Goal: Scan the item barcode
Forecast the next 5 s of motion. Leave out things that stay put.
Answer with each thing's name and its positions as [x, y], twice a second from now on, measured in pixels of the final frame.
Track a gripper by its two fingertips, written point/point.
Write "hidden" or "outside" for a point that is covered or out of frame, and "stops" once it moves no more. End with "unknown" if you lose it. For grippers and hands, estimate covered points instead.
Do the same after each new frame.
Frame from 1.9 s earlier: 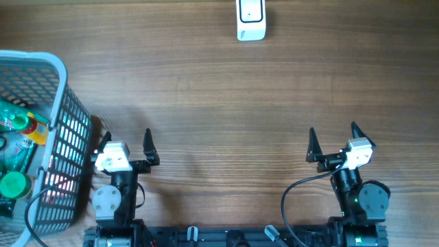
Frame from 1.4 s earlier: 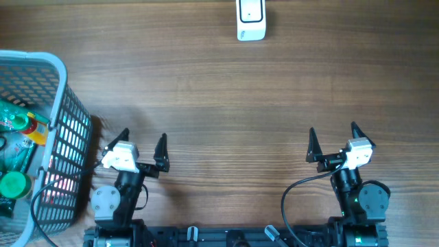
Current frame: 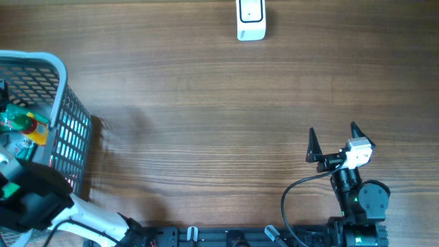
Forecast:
red and yellow sauce bottle with green cap: [32, 128] [32, 130] [56, 103] [119, 79] [230, 106] [245, 112] stops
white jar with green lid: [16, 186] [16, 186] [16, 186] [16, 186] [16, 186] [16, 186] [16, 186] [16, 186] [17, 186] [20, 184] [21, 176]
green 3M gloves package: [11, 154] [11, 154] hidden hidden [11, 154] [11, 154] [11, 154] [11, 154] [11, 154] [14, 156] [21, 164]
robot's left gripper: [6, 141]/[7, 103] [28, 141]/[30, 122] outside [99, 84]/[108, 69] [226, 99]/[238, 95] [236, 104]/[256, 101] [150, 67]/[190, 43] [3, 176]/[8, 131] [21, 213]/[8, 179] [26, 209]/[16, 177] [30, 215]/[23, 183]

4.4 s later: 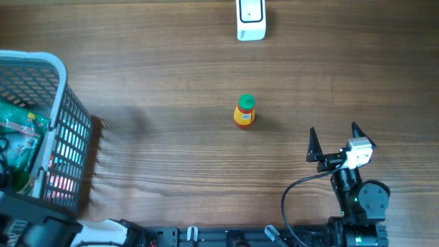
white jar with green lid: [20, 184] [20, 184] [23, 142] [27, 100] [29, 75] hidden [220, 146] stops
small pink pack: [60, 184] [60, 184] [60, 184] [60, 184] [60, 184] [60, 184] [60, 184] [60, 184] [60, 184] [60, 184] [39, 171]
green 3M gloves package: [12, 154] [21, 163] stops
robot's left gripper: [19, 207]/[7, 174] [31, 213]/[24, 181] [41, 215]/[36, 185] outside [100, 118]/[122, 87] [203, 146]/[229, 136] [206, 132]/[241, 123] outside [19, 205]/[11, 165] [53, 202]/[50, 178] [57, 198]/[54, 179]

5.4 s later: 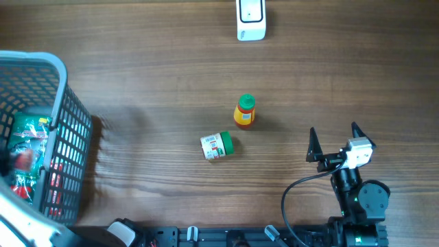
small pink pack: [23, 161] [110, 84] [152, 85] [194, 85] [213, 90] [215, 97] [217, 104] stops
light teal soft packet: [67, 140] [67, 140] [67, 140] [67, 140] [67, 140] [67, 140] [67, 140] [64, 141] [53, 115] [43, 83] [151, 107]
robot's left gripper: [13, 168]/[12, 166] [97, 74]/[99, 73] [163, 72]/[165, 71] [207, 84]/[210, 83] [208, 98]/[219, 95] [46, 59]/[85, 24] [34, 165]/[4, 138] [76, 141]/[62, 125] [71, 142]/[70, 142] [27, 88]/[27, 87] [187, 90]/[187, 90]

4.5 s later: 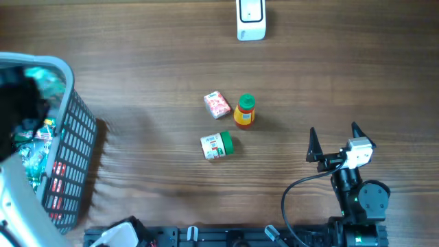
light teal soft packet: [43, 83] [151, 107] [201, 123] [205, 127] [205, 127] [205, 127] [205, 127] [205, 127] [205, 127] [205, 127] hidden
green 3M gloves package: [27, 167] [26, 167] [26, 167] [26, 167] [26, 167] [26, 167] [25, 164] [21, 150] [113, 112] [206, 75] [260, 103]
robot's left gripper: [27, 88]/[27, 87] [187, 90]/[187, 90] [203, 127]/[211, 110] [50, 87]/[56, 41] [9, 182]/outside [59, 178]/[35, 162] [49, 180]/[33, 168] [27, 155]/[27, 155] [27, 100]/[27, 100] [183, 65]/[184, 65] [285, 93]/[285, 93]

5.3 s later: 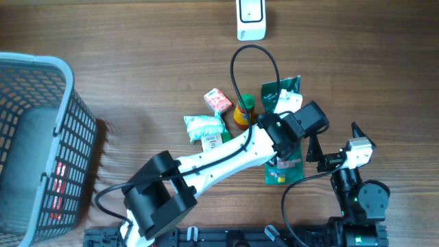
green 3M gloves package: [283, 130] [280, 149] stops
red stick sachet: [58, 190] [58, 190] [58, 190] [58, 190] hidden [59, 166] [177, 158] [247, 152] stops
robot's left gripper: [280, 125]/[282, 126] [241, 91]/[262, 93] outside [38, 187]/[13, 170] [69, 188]/[51, 174] outside [159, 104]/[159, 104] [256, 159]/[256, 159] [210, 105]/[250, 115] [67, 139]/[107, 114] [89, 185]/[127, 160]

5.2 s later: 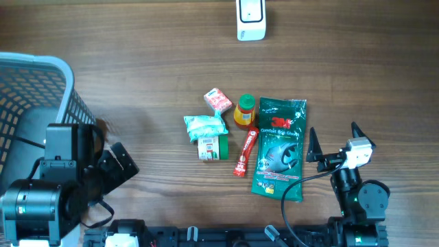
red and yellow sauce bottle with green cap: [245, 112] [245, 112] [245, 112] [245, 112] [244, 112] [248, 114] [252, 116] [250, 116] [247, 117] [246, 117] [241, 121]
robot's right gripper: [312, 129]/[350, 123] [302, 133]/[312, 133] [290, 136]/[315, 147] [256, 115]/[285, 121] [235, 98]/[256, 97] [253, 95]/[275, 107] [243, 107]/[267, 103] [252, 106]/[267, 110] [269, 70]/[294, 99] [249, 95]/[266, 121] [233, 113]/[244, 130]

